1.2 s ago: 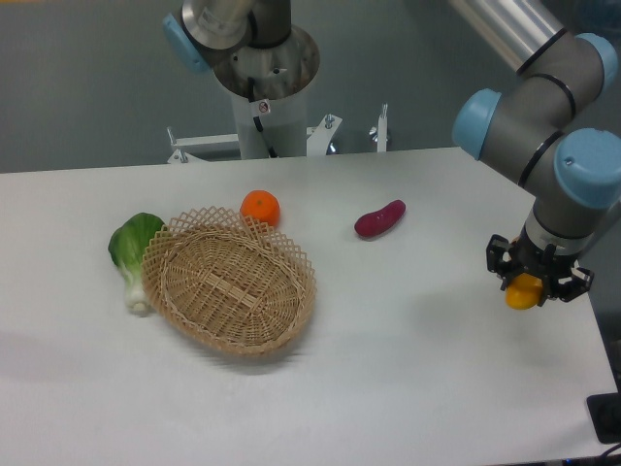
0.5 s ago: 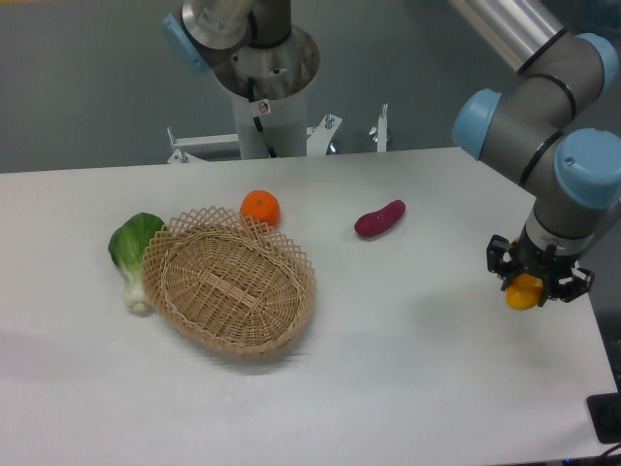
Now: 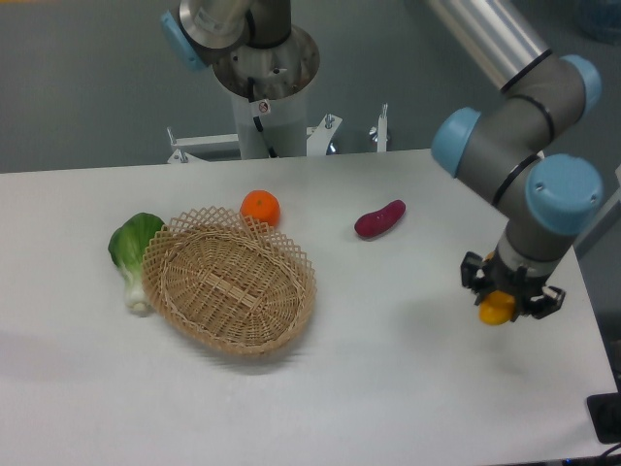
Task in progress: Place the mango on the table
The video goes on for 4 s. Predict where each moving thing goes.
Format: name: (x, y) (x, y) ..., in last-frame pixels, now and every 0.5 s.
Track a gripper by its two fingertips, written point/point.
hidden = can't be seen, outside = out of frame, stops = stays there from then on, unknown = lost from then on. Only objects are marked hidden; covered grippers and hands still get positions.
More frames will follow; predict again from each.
yellow mango: (499, 291) (441, 328) (379, 365) (335, 390) (326, 396) stops
gripper: (506, 311)/(486, 302) (449, 349)/(429, 339) (389, 383)/(369, 373) (347, 411)/(322, 397) (345, 417)/(296, 390) (380, 413)/(328, 386) (469, 375)/(413, 347) (524, 335)/(469, 303) (561, 297)/(510, 262)

